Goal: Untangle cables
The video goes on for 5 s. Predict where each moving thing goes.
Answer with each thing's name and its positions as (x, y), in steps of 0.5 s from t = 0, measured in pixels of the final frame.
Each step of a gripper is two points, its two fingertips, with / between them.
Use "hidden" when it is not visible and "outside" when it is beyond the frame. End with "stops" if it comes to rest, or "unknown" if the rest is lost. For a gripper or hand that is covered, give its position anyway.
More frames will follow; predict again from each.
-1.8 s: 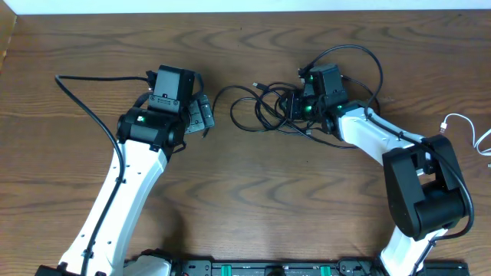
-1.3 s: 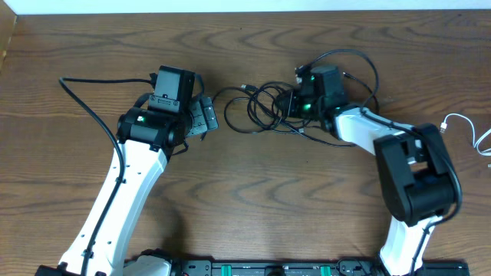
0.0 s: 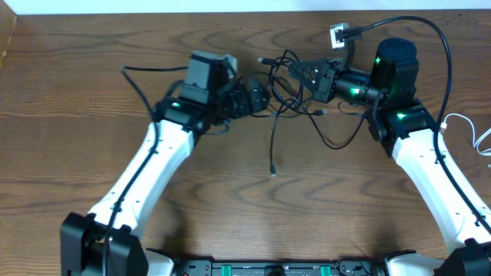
short black cable: (281, 107) (280, 103) (258, 110) (240, 117) (238, 123) (229, 138) (229, 140) (233, 137) (236, 135) (234, 136) (230, 136)
long coiled black cable: (304, 99) (315, 100) (322, 104) (334, 109) (338, 111) (331, 119) (330, 120) (330, 120) (331, 120) (326, 120) (299, 117)
robot's left gripper: (241, 104)/(272, 94) (256, 109)/(257, 109) (170, 126)/(171, 125) (133, 130)/(134, 129) (141, 110)/(142, 109) (113, 85)/(115, 84) (192, 85)/(193, 85) (199, 87)/(200, 87) stops
robot's right gripper: (291, 69)/(291, 69) (298, 64)/(298, 64) (351, 80)/(351, 80) (394, 97)/(394, 97) (394, 99)/(394, 99) (370, 108)/(384, 116) (325, 95)/(341, 102) (291, 126)/(305, 130) (295, 142)/(309, 147) (297, 147)/(297, 147) (273, 138)/(273, 138)

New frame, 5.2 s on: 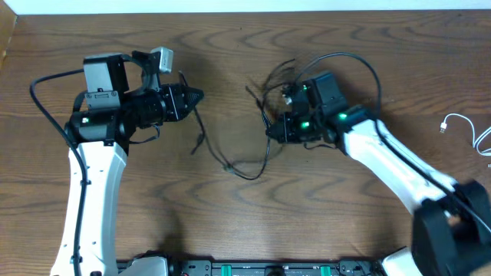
short black cable: (228, 136) (227, 138) (227, 142) (227, 147) (235, 137) (248, 121) (241, 125) (235, 128) (232, 130) (232, 141) (238, 155)
long coiled black cable: (282, 115) (276, 116) (274, 118) (274, 119) (279, 112) (288, 100) (269, 122) (259, 136) stops
robot's left gripper: (201, 93)/(202, 93) (201, 95)/(202, 95) (201, 95)/(202, 95) (200, 95)/(201, 95) (200, 95)/(201, 95) (200, 98)/(201, 98) (200, 98)/(201, 98) (201, 99)/(202, 99) (196, 90)/(197, 89) (201, 93)/(202, 91) (210, 95)/(211, 94)
robot's right gripper: (269, 134)/(269, 134) (269, 151)/(269, 151) (266, 150)/(266, 150) (270, 156)/(282, 155) (267, 168)/(267, 168) (303, 123)/(303, 123) (263, 143)/(263, 143) (263, 128)/(263, 128) (246, 127)/(246, 127) (233, 130)/(235, 128) (226, 138)/(237, 127)

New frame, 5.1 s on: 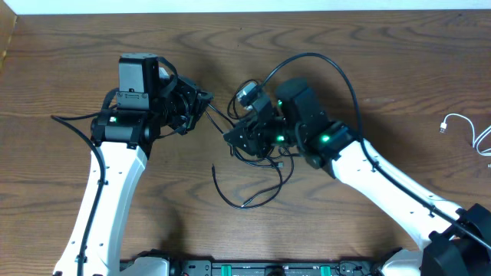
short black cable: (239, 158) (239, 169) (240, 173) (241, 177) (241, 178) (241, 176) (241, 173) (236, 174) (234, 174) (232, 173) (249, 156)
robot's left gripper: (210, 96)/(211, 95) (209, 118)/(210, 116) (215, 136)/(216, 135) (214, 140)/(216, 139) (214, 144)/(215, 143) (214, 145)/(215, 144) (225, 151)/(225, 149) (233, 152)/(234, 151) (239, 154)/(240, 153) (246, 151)/(246, 149) (233, 164)/(251, 133)
robot's right gripper: (227, 137)/(233, 130) (244, 155)/(244, 155) (263, 168)/(276, 163) (272, 170)/(284, 166) (277, 179)/(277, 179) (263, 169)/(263, 169) (254, 162)/(254, 162) (248, 164)/(250, 161) (244, 163)/(250, 155) (246, 162)/(246, 162) (267, 136)/(267, 136)

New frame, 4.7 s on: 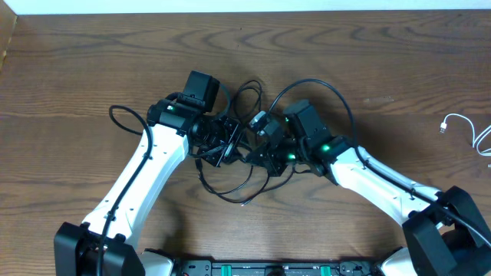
short black cable: (230, 172) (261, 146) (333, 69) (392, 46) (430, 32) (413, 27) (394, 37) (382, 50) stops
long coiled black cable: (259, 136) (265, 132) (277, 126) (279, 126) (278, 126) (278, 126) (278, 126) (278, 126) (278, 126) (298, 126) (341, 126)
robot's left gripper: (242, 156)/(249, 143) (231, 159)/(252, 130) (221, 152)/(244, 126) (214, 150)/(238, 125) stops
robot's right gripper: (249, 157)/(249, 157) (282, 115)/(282, 115) (348, 30)/(348, 30) (411, 6)/(411, 6) (442, 22)/(442, 22) (395, 48)/(421, 58) (393, 44)/(421, 64) (289, 94)/(320, 102) (261, 107)/(293, 115) (296, 130)/(299, 131) (354, 132)/(355, 132)

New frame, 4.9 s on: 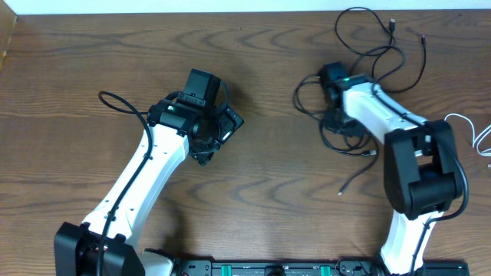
short black cable: (382, 50) (382, 50) (382, 50) (382, 50) (382, 52) (384, 55) (395, 66) (409, 79) stops
long coiled black cable: (339, 126) (348, 126) stops
robot's right gripper: (347, 131)/(348, 131) (349, 123)/(375, 132) (383, 41)/(391, 45) (387, 41)/(387, 41) (384, 49)/(384, 49) (383, 53)/(383, 53) (406, 69)/(406, 69) (440, 16)/(463, 29) (489, 4)/outside (441, 69)/(468, 79) (433, 120)/(462, 127)

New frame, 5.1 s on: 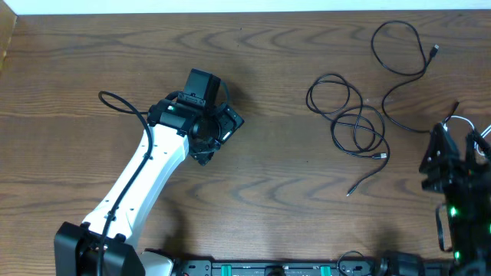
robot's right gripper: (436, 126)/(466, 132) (457, 185)/outside outside outside outside outside (483, 267)/outside (442, 183)/outside (416, 144)/(461, 147) (396, 142)/(435, 146) (386, 146)/(422, 154)

